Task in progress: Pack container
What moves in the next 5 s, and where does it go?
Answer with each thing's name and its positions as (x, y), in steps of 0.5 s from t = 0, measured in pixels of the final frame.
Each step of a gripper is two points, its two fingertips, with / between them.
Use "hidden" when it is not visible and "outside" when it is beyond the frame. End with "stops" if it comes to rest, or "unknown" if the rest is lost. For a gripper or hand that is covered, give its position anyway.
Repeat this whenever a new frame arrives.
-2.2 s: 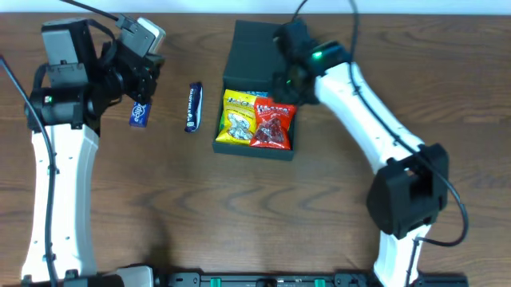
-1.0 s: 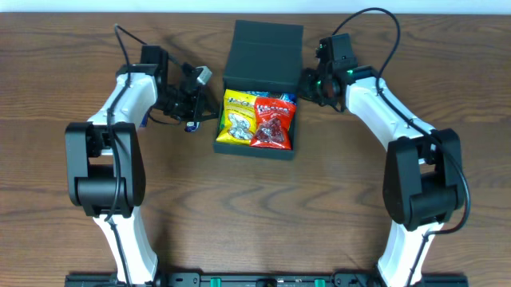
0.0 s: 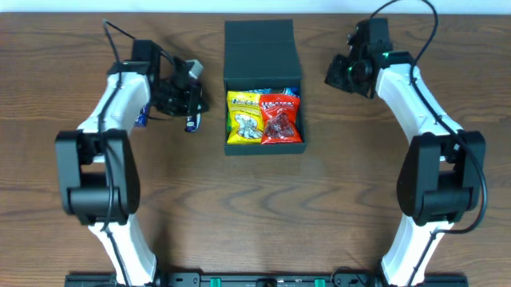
Dairy Milk chocolate bar: (193, 107) (193, 107) (193, 107) (193, 107) (192, 101) (191, 91) (190, 81) (224, 81) (279, 100) (293, 109) (294, 110)
left gripper: (208, 106)/(208, 109) (190, 97)/(189, 101) (198, 102)/(185, 102) (201, 105)/(187, 103) (200, 100)/(186, 98) (198, 91)/(184, 90) (197, 82)/(182, 81) (231, 85)/(216, 82) (285, 104)/(272, 99) (297, 108)/(283, 103) (243, 82)/(226, 79)
right gripper: (326, 78)/(327, 82) (326, 73)/(327, 77) (327, 73)/(327, 77) (327, 73)/(327, 77) (329, 72)/(330, 76) (334, 72)/(335, 76) (338, 71)/(339, 75) (344, 69)/(344, 72) (345, 66)/(345, 69) (358, 63)/(358, 66) (358, 62)/(358, 65)

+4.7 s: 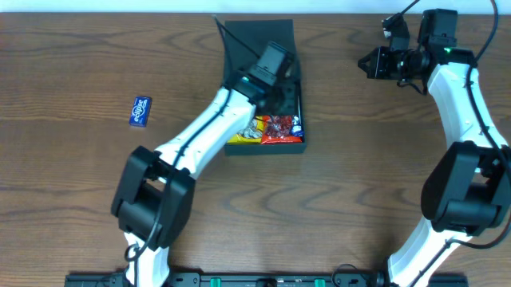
blue Eclipse gum pack: (141, 111) hidden (141, 111) (141, 111) (141, 112) (201, 99) (250, 92) (257, 104) (263, 116) stops
left gripper: (296, 105)/(280, 100) (207, 66)/(190, 65) (148, 86)/(133, 85) (156, 106)/(133, 104) (151, 107)/(133, 106) (210, 99)/(194, 96) (254, 90)/(239, 85) (235, 74)/(227, 74) (216, 58)/(214, 63) (169, 45)/(168, 49) (181, 40)/(181, 44)
right gripper: (358, 62)/(358, 65) (358, 62)/(358, 65) (347, 63)/(347, 66) (346, 63)/(346, 66) (346, 63)/(346, 66) (347, 62)/(347, 65) (347, 61)/(347, 64) (343, 60)/(344, 63) (340, 59)/(341, 62) (335, 52)/(335, 55) (316, 52)/(317, 55)

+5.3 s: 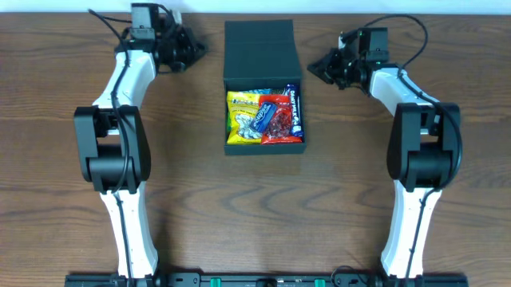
dark green box with hinged lid: (263, 88) (263, 88) (263, 86) (263, 83) (260, 77) (260, 78) (260, 78) (261, 86) stops
left gripper: (205, 49)/(204, 52) (214, 69)/(213, 73) (223, 62)/(223, 65) (224, 58)/(224, 61) (215, 38)/(214, 41) (208, 29)/(208, 32) (204, 39)/(204, 42) (196, 41)/(196, 44) (205, 61)/(204, 64) (214, 56)/(214, 59) (218, 48)/(218, 52)
right gripper: (307, 66)/(308, 69) (301, 68)/(302, 71) (301, 62)/(302, 65) (302, 59)/(303, 63) (302, 46)/(302, 50) (304, 49)/(305, 53) (307, 57)/(308, 60) (314, 55)/(315, 59) (299, 65)/(299, 69) (295, 58)/(295, 61) (294, 51)/(295, 55)

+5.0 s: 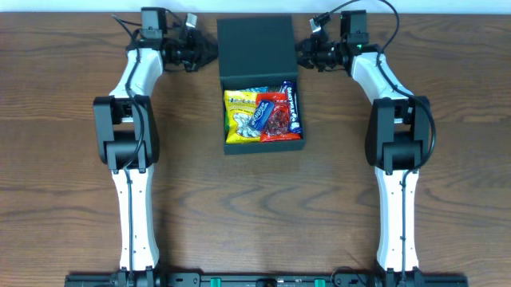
dark green box with hinged lid: (260, 85) (255, 78) (254, 80) (257, 100) (259, 116) stops
left gripper: (219, 50)/(219, 53) (209, 32)/(209, 36) (210, 27)/(210, 30) (217, 30)/(217, 33) (213, 53)/(213, 56) (202, 74)/(201, 77) (191, 99)/(194, 104) (180, 144)/(192, 154) (170, 183)/(192, 198) (166, 184)/(198, 202) (146, 190)/(190, 204)
right gripper: (295, 52)/(295, 56) (288, 46)/(288, 50) (308, 34)/(308, 38) (336, 21)/(336, 25) (350, 22)/(350, 25) (337, 52)/(338, 55) (330, 97)/(328, 104) (351, 153)/(338, 169) (370, 201)/(346, 226) (370, 198)/(338, 232) (370, 196)/(333, 235)

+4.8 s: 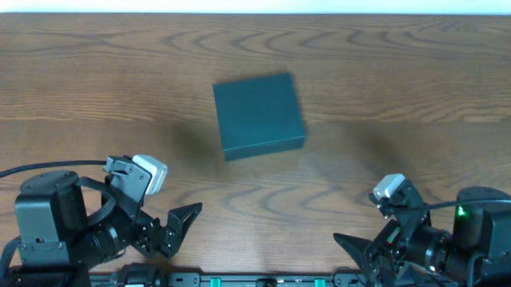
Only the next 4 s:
left gripper: (164, 185)/(202, 205) (109, 201)/(167, 203) (106, 192)/(156, 184) (107, 187)/(155, 178) (108, 181)/(155, 171) (109, 177)/(155, 166) stops
right gripper: (370, 196)/(334, 235) (370, 196)/(333, 235) (370, 196)/(333, 235) (370, 196)/(333, 235) (370, 196)/(333, 235) (371, 193)/(333, 232) (373, 178)/(334, 218) (348, 190)/(316, 222) (347, 191)/(315, 219)

